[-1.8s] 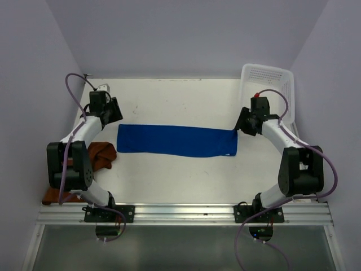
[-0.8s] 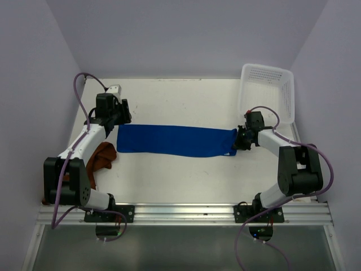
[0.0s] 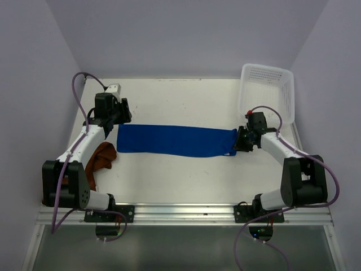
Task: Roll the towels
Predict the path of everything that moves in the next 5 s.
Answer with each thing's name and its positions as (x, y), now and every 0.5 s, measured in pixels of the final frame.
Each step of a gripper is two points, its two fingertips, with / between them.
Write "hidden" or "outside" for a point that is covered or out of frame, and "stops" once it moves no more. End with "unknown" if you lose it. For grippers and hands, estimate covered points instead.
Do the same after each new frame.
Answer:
blue towel: (177, 141) (177, 141) (177, 141) (177, 141) (177, 141) (177, 141) (178, 141) (190, 141) (202, 139) (190, 139) (181, 139)
robot's left gripper: (121, 116)/(131, 115) (122, 116)/(132, 115) (122, 116)/(132, 115) (122, 116)/(132, 115) (123, 116)/(133, 116) (123, 116)/(133, 115) (123, 116)/(134, 115) (125, 115)/(135, 114) (127, 115)/(137, 114) stops
robot's right gripper: (232, 148)/(235, 149) (230, 151)/(232, 152) (233, 151)/(233, 151) (231, 153)/(234, 154) (231, 147)/(240, 150) (232, 142)/(240, 144) (236, 143)/(237, 143) (250, 139)/(250, 139) (244, 111)/(244, 111) (189, 121)/(189, 121) (163, 128)/(163, 128)

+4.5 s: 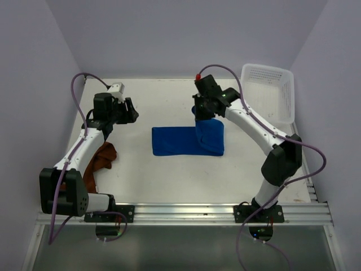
blue towel: (191, 139) (181, 139) (180, 140) (180, 140) (180, 140) (180, 140) (180, 140) (177, 145) stops
robot's left gripper: (128, 115)/(138, 114) (129, 115)/(140, 114) (129, 115)/(140, 114) (130, 115)/(141, 114) (134, 114)/(151, 116) (164, 128)/(171, 130) (163, 137)/(166, 138) (158, 142)/(160, 142) (153, 129)/(170, 132) (172, 108)/(192, 115) (198, 114)/(212, 120)
robot's right gripper: (196, 119)/(196, 119) (163, 127)/(163, 127) (157, 131)/(157, 131) (154, 139)/(161, 139) (202, 135)/(209, 137) (205, 143)/(213, 146) (206, 146)/(209, 148) (206, 151)/(206, 151) (204, 153)/(212, 156) (208, 155)/(220, 161) (207, 157)/(213, 161)

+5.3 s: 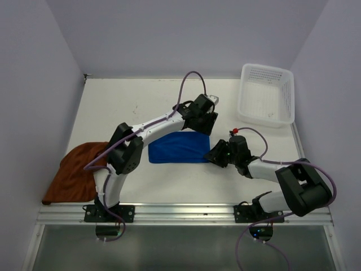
robot's left gripper: (200, 129)/(211, 133) (202, 136)/(211, 139) (202, 137)/(210, 140) (202, 137)/(208, 140) (203, 136)/(209, 138) (204, 133)/(211, 136) (203, 135)/(209, 137) (203, 135)/(206, 137) (206, 137)/(207, 137) (206, 135)/(207, 135) (206, 134)/(207, 134)
robot's right gripper: (203, 156)/(208, 159) (202, 157)/(204, 159) (201, 157)/(203, 158) (206, 160)/(208, 161) (207, 161)/(207, 161) (207, 161)/(207, 161) (206, 161)/(207, 161) (208, 161)/(208, 161) (210, 163)/(210, 163) (207, 161)/(214, 162) (207, 160)/(215, 160)

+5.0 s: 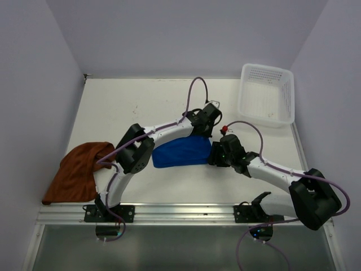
robot's left gripper: (206, 134)/(207, 134) (206, 134)/(207, 135) (205, 135)/(207, 135) (204, 135)/(205, 135) (203, 135)/(204, 135) (201, 135)/(202, 135) (199, 135)/(200, 135) stops
robot's right gripper: (207, 160)/(215, 160) (207, 154)/(211, 154) (210, 155)/(210, 155) (211, 155)/(211, 155) (211, 155)/(211, 155) (209, 155)/(209, 155) (202, 158)/(205, 157) (196, 159)/(200, 158) (202, 150)/(209, 152) (209, 143)/(211, 144) (204, 143)/(205, 143)

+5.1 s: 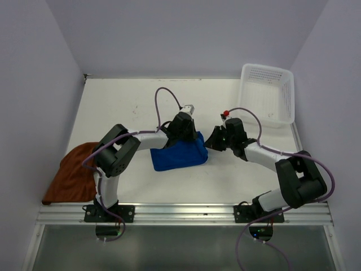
robot's left gripper: (196, 136)/(197, 136) (197, 136)/(197, 136) (197, 136)/(197, 136) (197, 136)/(197, 136) (196, 136)/(197, 136) (195, 135)/(199, 135) (197, 135)/(204, 135) (198, 137)/(205, 137) (197, 138)/(204, 138) (196, 139)/(202, 140) (195, 139)/(200, 140)
robot's right gripper: (203, 145)/(204, 145) (202, 156)/(203, 156) (201, 145)/(206, 146) (200, 151)/(208, 152) (200, 154)/(203, 154) stops

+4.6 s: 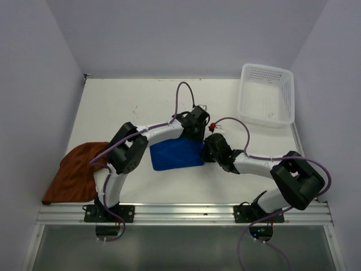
robot's left gripper: (195, 139)/(202, 140) (196, 139)/(199, 140) (199, 139)/(199, 139) (202, 140)/(202, 140) (199, 140)/(199, 140) (196, 140)/(196, 140) (196, 135)/(196, 135) stops
robot's right gripper: (201, 154)/(202, 154) (201, 154)/(201, 154) (201, 155)/(202, 155) (203, 155)/(204, 155) (199, 157)/(200, 156) (195, 159)/(198, 156) (186, 167)/(195, 161) (199, 152)/(206, 152) (196, 150)/(203, 152) (199, 153)/(200, 153) (198, 154)/(199, 154)

